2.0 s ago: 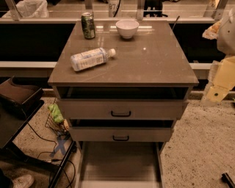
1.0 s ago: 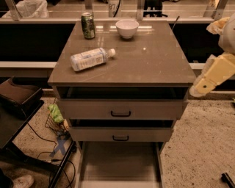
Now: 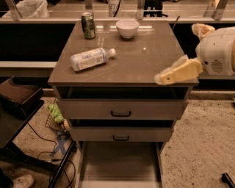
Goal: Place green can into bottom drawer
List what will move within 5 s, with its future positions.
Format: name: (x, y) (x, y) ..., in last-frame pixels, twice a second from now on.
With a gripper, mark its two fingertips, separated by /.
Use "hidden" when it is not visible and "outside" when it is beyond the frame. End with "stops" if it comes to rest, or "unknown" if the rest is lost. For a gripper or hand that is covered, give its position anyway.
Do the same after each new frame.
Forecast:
robot gripper: (156, 80)/(193, 28) (138, 60)/(188, 18) (137, 55)/(188, 15) (134, 46)/(182, 15) (129, 28)/(171, 12) (121, 25)/(160, 14) (119, 23)/(158, 14) (107, 22)/(140, 11) (94, 22)/(122, 8) (87, 25)/(113, 11) (85, 24)/(111, 11)

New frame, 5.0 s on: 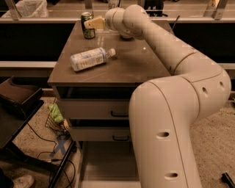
green soda can: (88, 26) (88, 26) (88, 26) (88, 26) (88, 26) (88, 26) (87, 25) (87, 25) (86, 25) (88, 22) (95, 13)
robot gripper: (85, 24)/(111, 11) (81, 24)/(107, 10) (77, 23)/(104, 7) (74, 25)/(101, 9) (74, 24)/(99, 11) (76, 24)/(96, 14) (80, 23)/(92, 19) (79, 23)/(91, 19) (78, 23)/(91, 19) (80, 20)/(93, 15) (86, 10)/(100, 6)

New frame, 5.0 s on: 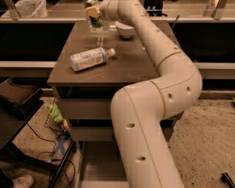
green soda can: (95, 13) (108, 7) (122, 14) (136, 29) (150, 43) (153, 57) (162, 61) (160, 80) (161, 104) (157, 121) (152, 130)
robot gripper: (86, 10)/(100, 6) (99, 3)/(113, 1) (112, 11)/(127, 8) (125, 27)/(142, 20) (138, 42)/(157, 32) (142, 56)/(160, 45) (151, 59)/(170, 49) (150, 79)/(168, 68) (153, 105)/(168, 94) (151, 125)/(161, 110) (147, 136)/(155, 118)

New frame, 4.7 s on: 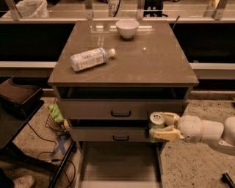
green soda can: (155, 127) (151, 132) (146, 137) (133, 152) (126, 159) (129, 162) (131, 166) (135, 167) (139, 165) (139, 164) (137, 165)
robot gripper: (150, 132)/(159, 115) (146, 138)/(153, 120) (142, 143)/(148, 124) (130, 159)/(133, 140) (124, 167)/(125, 149) (127, 170)/(128, 153) (129, 174)/(130, 157) (133, 175)/(134, 159) (136, 173)/(138, 158) stops

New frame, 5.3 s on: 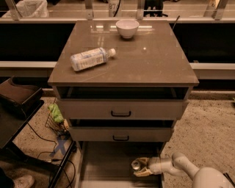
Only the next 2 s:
green soda can: (136, 166) (137, 168) (137, 169) (137, 171) (137, 173)
robot gripper: (134, 174)/(136, 159) (135, 175)/(137, 161) (134, 176)/(137, 162) (136, 180)/(137, 158) (137, 184)/(138, 155)

